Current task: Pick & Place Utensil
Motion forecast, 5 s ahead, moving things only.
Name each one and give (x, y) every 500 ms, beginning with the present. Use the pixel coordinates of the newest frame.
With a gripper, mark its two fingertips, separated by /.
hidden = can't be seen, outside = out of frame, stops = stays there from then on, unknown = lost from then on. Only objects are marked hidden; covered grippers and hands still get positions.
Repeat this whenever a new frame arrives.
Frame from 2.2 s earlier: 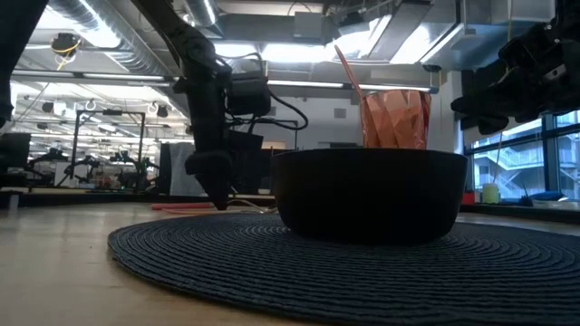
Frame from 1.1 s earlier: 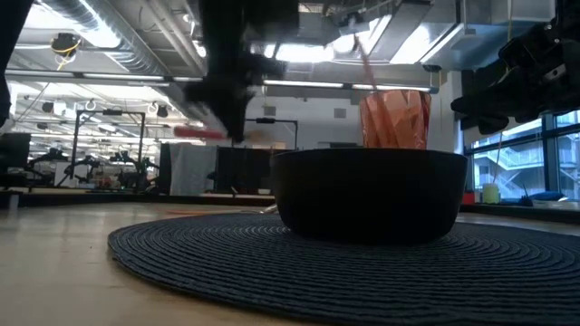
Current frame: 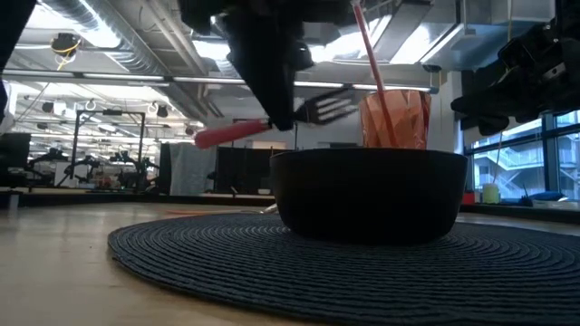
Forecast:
red-handled fork: (275, 122) (285, 128) (295, 134) (304, 139) (304, 151) (307, 154) (314, 147) (314, 159) (308, 173) stops
black bowl: (369, 195) (369, 195) (369, 195) (369, 195) (361, 183) (360, 181) (369, 196) stops
robot's left gripper: (285, 129)/(284, 129) (308, 147)/(308, 147) (317, 138)/(317, 138) (311, 148)/(311, 148) (310, 148)/(309, 149) (300, 180)/(299, 180) (319, 157)/(319, 157) (328, 160)/(327, 160) (329, 158)/(325, 161) (313, 94)/(308, 97) (292, 1)/(292, 1)

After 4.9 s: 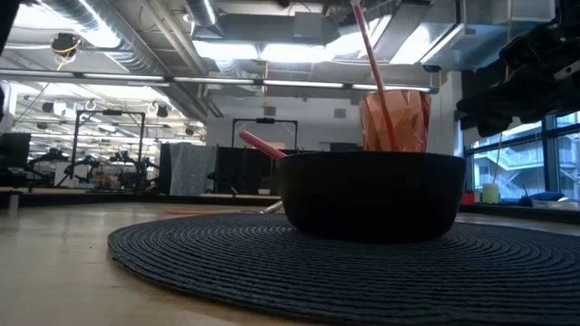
robot's left gripper: (282, 11)/(282, 11) (273, 31)/(273, 31) (208, 55)/(208, 55) (183, 58)/(183, 58) (180, 56)/(180, 56) (180, 80)/(180, 80) (179, 89)/(179, 88) (179, 88)/(179, 88) (175, 54)/(175, 54) (185, 62)/(185, 62) (229, 97)/(229, 97)
robot's right gripper: (462, 116)/(460, 118) (462, 117)/(460, 118) (461, 117)/(459, 118) (459, 114)/(456, 115) (459, 115)/(457, 117) (459, 117)/(457, 118) (459, 117)/(457, 118) (458, 117)/(456, 118) (455, 111)/(453, 112) (453, 92)/(451, 94) (454, 106)/(452, 107)

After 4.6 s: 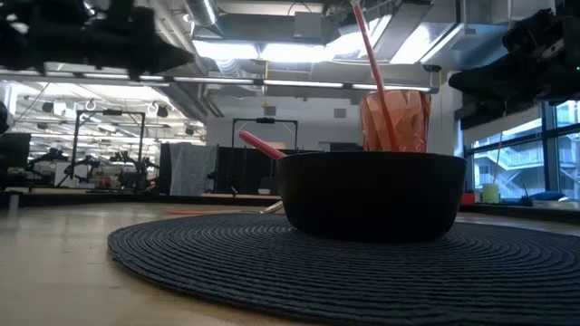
orange-handled spoon: (227, 211) (227, 211) (227, 211) (227, 211) (227, 211) (227, 211) (227, 211) (228, 211) (230, 211) (230, 206) (226, 178)
robot's left gripper: (196, 60)/(196, 59) (237, 104)/(237, 104) (248, 136)/(248, 136) (249, 143)/(248, 149) (251, 176)/(250, 181) (247, 202)/(246, 208) (244, 214)/(245, 219) (242, 217)/(242, 220) (246, 226)/(245, 227) (248, 209)/(248, 209) (257, 181)/(257, 181)
robot's right gripper: (453, 91)/(451, 93) (454, 105)/(452, 107) (454, 106)/(452, 107) (454, 106)/(452, 108) (454, 107)/(453, 109) (455, 109)/(453, 111) (455, 112)/(453, 113) stops

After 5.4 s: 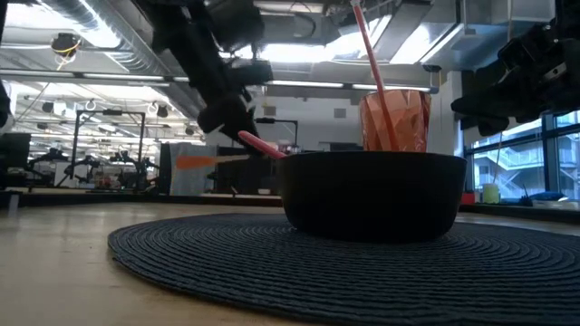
red-handled fork: (304, 173) (304, 173) (304, 173) (304, 173) (304, 173) (299, 168) (298, 165) stops
orange-handled spoon: (230, 157) (232, 109) (236, 69) (251, 58) (263, 75) (311, 161) (323, 181) stops
robot's left gripper: (263, 155)/(263, 155) (260, 101)/(260, 101) (258, 47)/(258, 47) (277, 43)/(277, 43) (276, 46)/(276, 46) (274, 56)/(274, 56) (271, 75)/(271, 75) (251, 89)/(251, 89) (188, 27)/(188, 27) (150, 20)/(150, 20) (145, 20)/(145, 20)
robot's right gripper: (456, 117)/(454, 118) (456, 117)/(454, 118) (456, 117)/(454, 118) (456, 117)/(454, 118) (456, 117)/(454, 119) (455, 117)/(454, 118) (455, 117)/(454, 118) (455, 117)/(454, 118) (455, 116)/(453, 117) (463, 76)/(462, 76) (476, 57)/(476, 57)

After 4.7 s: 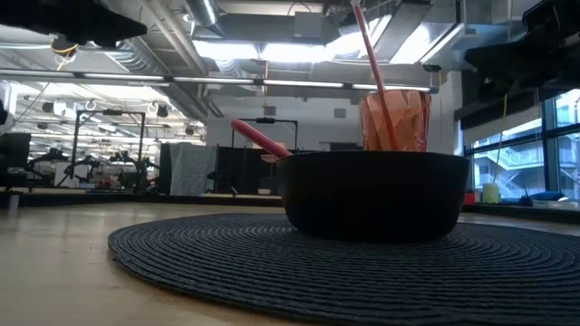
robot's left gripper: (147, 31)/(147, 31) (142, 31)/(142, 31) (151, 59)/(151, 59) (149, 77)/(149, 77) (149, 78)/(149, 78) (154, 82)/(154, 82) (157, 96)/(157, 96) stops
robot's right gripper: (469, 67)/(469, 67) (480, 56)/(479, 56) (480, 62)/(480, 62) (484, 65)/(483, 66) (475, 76)/(474, 76) (469, 80)/(469, 80) (474, 82)/(474, 82) stops

